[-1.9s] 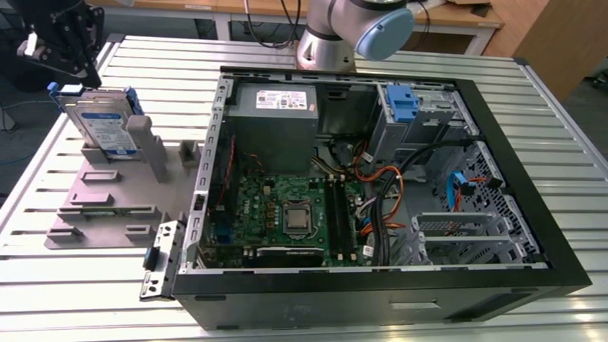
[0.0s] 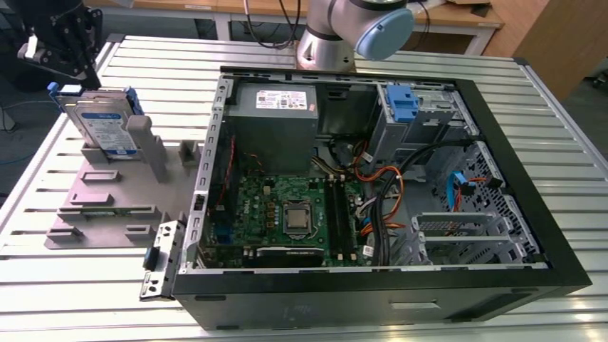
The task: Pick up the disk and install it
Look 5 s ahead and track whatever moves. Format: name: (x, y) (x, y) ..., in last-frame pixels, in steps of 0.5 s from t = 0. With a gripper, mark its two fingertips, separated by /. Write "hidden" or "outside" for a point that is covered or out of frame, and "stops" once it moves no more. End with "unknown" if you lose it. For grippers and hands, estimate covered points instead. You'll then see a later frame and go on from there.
black robot gripper: (95, 91)/(98, 87) (94, 92)/(97, 88) (94, 93)/(96, 89) (93, 93)/(96, 89) (90, 95)/(97, 86) (88, 97)/(98, 84) (85, 99)/(99, 81) (86, 101)/(99, 82) stops

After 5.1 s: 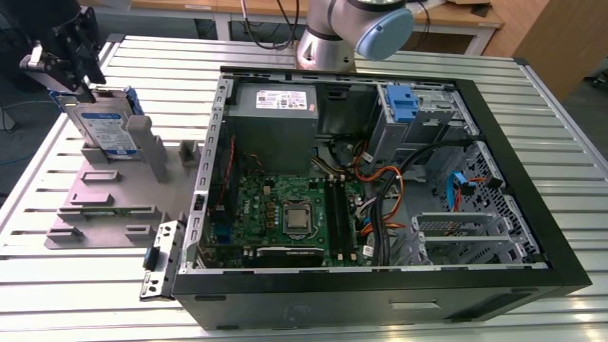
black robot gripper: (89, 103)/(101, 85) (90, 104)/(102, 88) (92, 107)/(103, 90) (94, 109)/(105, 93) (96, 112)/(106, 95) stops

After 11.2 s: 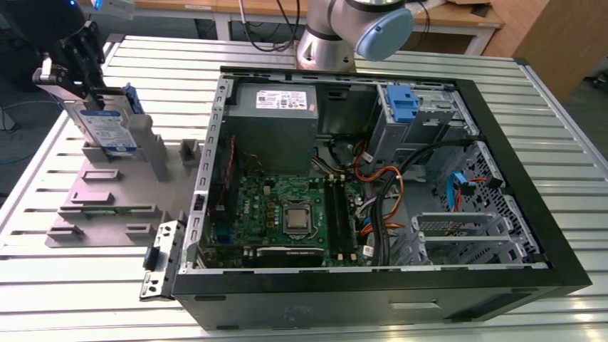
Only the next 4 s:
hard disk in blue caddy: (101, 120) (100, 117) (99, 115) (97, 111) (92, 103) (88, 98) stops
black robot gripper: (99, 110)/(105, 99) (97, 107)/(103, 96) (95, 105)/(101, 93) (92, 100)/(98, 89) (86, 91)/(93, 80) (83, 85)/(89, 74) stops

